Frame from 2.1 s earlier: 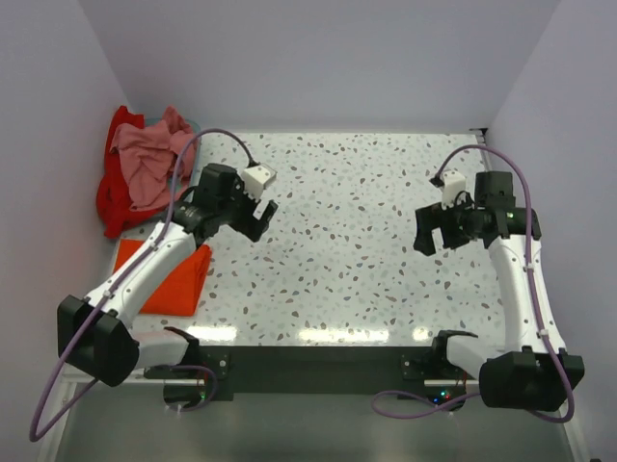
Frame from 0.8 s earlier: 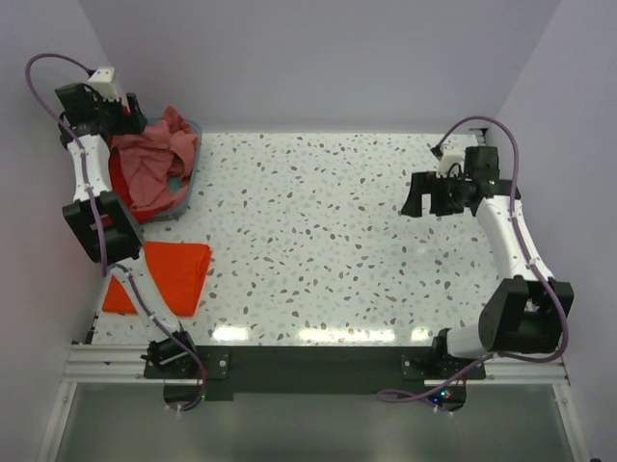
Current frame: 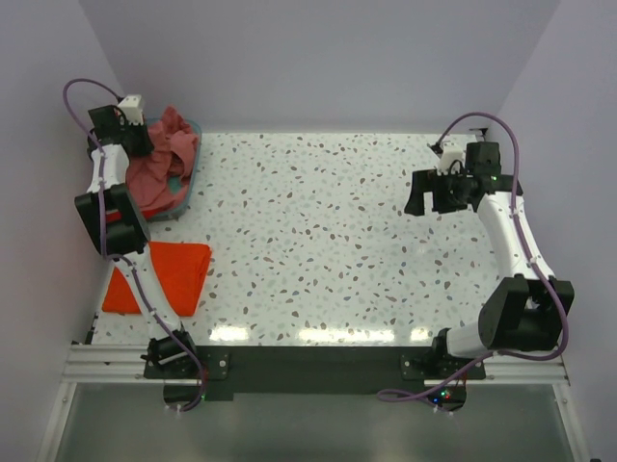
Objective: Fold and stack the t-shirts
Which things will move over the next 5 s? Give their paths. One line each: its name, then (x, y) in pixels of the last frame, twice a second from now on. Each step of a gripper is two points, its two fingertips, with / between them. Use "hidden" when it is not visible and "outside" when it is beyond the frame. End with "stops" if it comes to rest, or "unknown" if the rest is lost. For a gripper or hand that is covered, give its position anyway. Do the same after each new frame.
salmon pink t-shirt: (155, 160) (168, 137) (197, 78) (343, 203) (343, 226) (343, 227) (343, 227) (339, 220) (325, 202) (323, 214) (304, 132)
robot's left gripper: (151, 146)/(153, 146) (131, 85)/(132, 85) (192, 2)/(192, 2) (222, 126)/(244, 134) (259, 210)/(277, 223) (294, 158)/(311, 172) (315, 174)/(331, 191) (300, 184)/(300, 184) (245, 136)/(245, 136) (225, 174)/(225, 174) (221, 90)/(221, 90)
robot's right gripper: (406, 209)/(433, 206) (408, 207)/(437, 203) (413, 207)/(444, 200) (415, 218)/(445, 210) (411, 238)/(439, 234) (404, 248)/(427, 246) (400, 252)/(416, 249) (414, 248)/(414, 248) (432, 188)/(432, 188) (452, 189)/(452, 189) (478, 96)/(478, 96)

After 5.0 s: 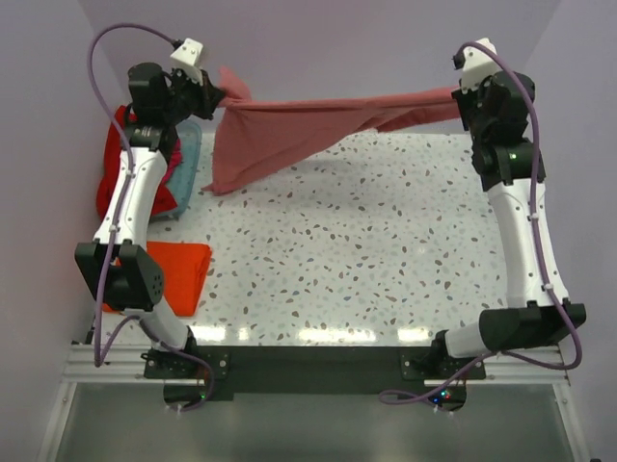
salmon pink t-shirt: (304, 130) (307, 238) (314, 261) (314, 262) (314, 262) (314, 262) (314, 262) (314, 262) (315, 258) (317, 244) (316, 240)
robot's left gripper: (221, 90)/(221, 90) (231, 239)/(237, 249) (231, 228)/(241, 242) (217, 215)/(230, 221) (174, 192)/(190, 192) (163, 199)/(179, 198) (161, 203)/(178, 202) (166, 207)/(182, 206) (196, 196)/(211, 199) (224, 172)/(236, 174) (229, 207)/(240, 209)
robot's right gripper: (479, 96)/(479, 96) (448, 222)/(452, 218) (400, 242)/(413, 221) (305, 242)/(309, 225) (225, 257)/(229, 244) (218, 260)/(224, 248) (222, 256)/(223, 254) (219, 239)/(219, 239) (287, 196)/(287, 196) (406, 128)/(406, 128) (429, 138)/(429, 138)

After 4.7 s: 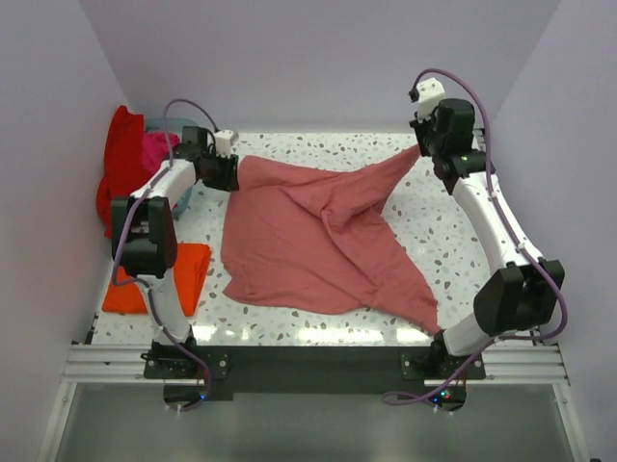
salmon pink t-shirt: (316, 239) (315, 241) (315, 242) (314, 243) (314, 243) (314, 233) (312, 172) (359, 135) (367, 181) (329, 252) (325, 245)
robot's left gripper: (228, 186)/(239, 188) (228, 225)/(236, 228) (227, 170)/(242, 176) (245, 151)/(260, 156) (246, 158)/(261, 163) (257, 162)/(257, 162) (234, 82)/(234, 82) (193, 58)/(193, 58) (127, 76)/(127, 76) (202, 117)/(202, 117) (242, 148)/(242, 148)
robot's right gripper: (427, 132)/(427, 132) (428, 147)/(428, 147) (416, 169)/(416, 169) (415, 171)/(415, 171) (414, 171)/(414, 171) (417, 164)/(417, 164) (458, 100)/(458, 100) (584, 39)/(584, 39) outside (496, 94)/(496, 94) (421, 139)/(421, 139)

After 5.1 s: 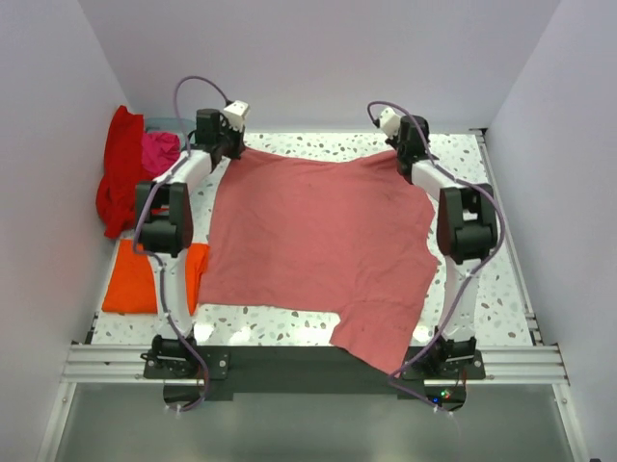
salmon pink t-shirt: (325, 242) (326, 240) (325, 244) (324, 253) (325, 260) stops
robot's left gripper: (244, 146)/(244, 146) (244, 143)/(244, 143) (227, 144)/(227, 144) (220, 182)/(221, 184) (207, 183)/(214, 195) (226, 200)/(230, 213) (226, 214)/(227, 221) (225, 220)/(225, 221) stops
robot's right gripper: (416, 137)/(416, 137) (413, 125)/(413, 125) (419, 125)/(419, 125) (418, 173)/(418, 173) (400, 216)/(412, 201) (397, 220)/(409, 210) (400, 238)/(411, 230) (399, 243)/(402, 240) (379, 217)/(387, 212) (372, 222)/(380, 217) (369, 242)/(369, 242)

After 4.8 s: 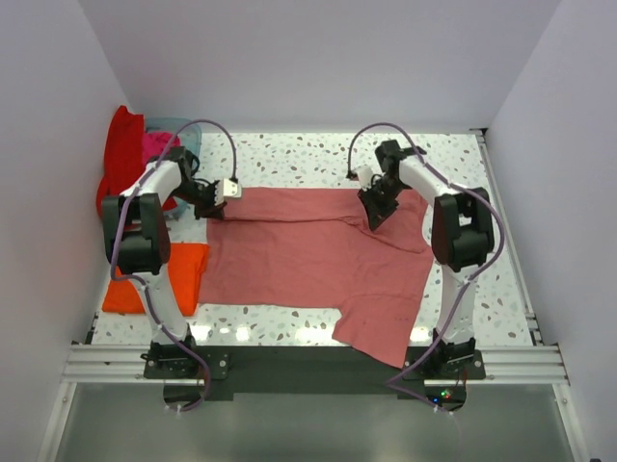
salmon pink t-shirt: (325, 260) (325, 261) (324, 261) (327, 249) (334, 225) stops
robot's left gripper: (224, 219)/(224, 219) (219, 226)/(217, 234) (231, 191)/(234, 198) (229, 198)/(234, 202) (242, 172)/(249, 175) (238, 169)/(246, 179) (234, 242)/(237, 252) (233, 243)/(236, 252) (225, 262)/(226, 268) (227, 268)/(227, 275) (226, 272)/(226, 272)
robot's right gripper: (371, 229)/(371, 229) (370, 250)/(377, 244) (399, 202)/(407, 198) (410, 191)/(416, 187) (409, 162)/(421, 155) (408, 192)/(431, 169) (415, 295)/(420, 280) (417, 302)/(421, 288) (421, 291)/(421, 291) stops

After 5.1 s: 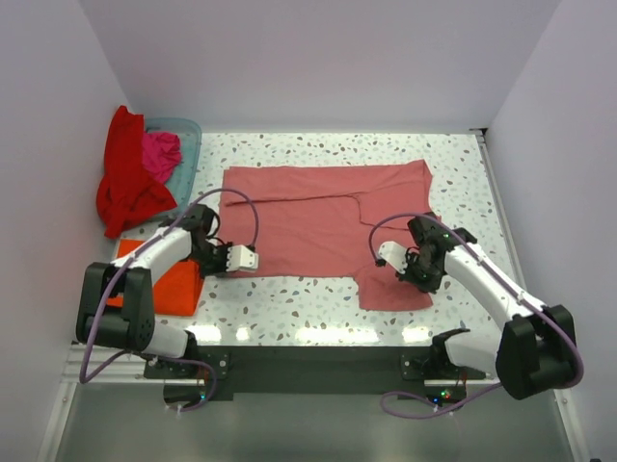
salmon pink t-shirt: (334, 228) (332, 221) (331, 212) (331, 209) (331, 207) stops
robot's left gripper: (224, 276)/(224, 276) (226, 246)/(226, 246) (227, 221)/(227, 221) (229, 219)/(229, 219) (229, 211)/(229, 211) (230, 206)/(230, 206) (229, 205)/(229, 205) (229, 209)/(229, 209) (229, 209)/(229, 209) (222, 198)/(226, 205) (229, 208)/(235, 214)
robot's right gripper: (422, 290)/(422, 290) (424, 257)/(424, 257) (421, 221)/(421, 221) (418, 207)/(418, 207) (416, 198)/(416, 198) (416, 193)/(416, 193) (411, 187)/(411, 187) (410, 188)/(410, 188) (409, 186)/(409, 186) (411, 182)/(417, 169) (424, 224)/(434, 219)

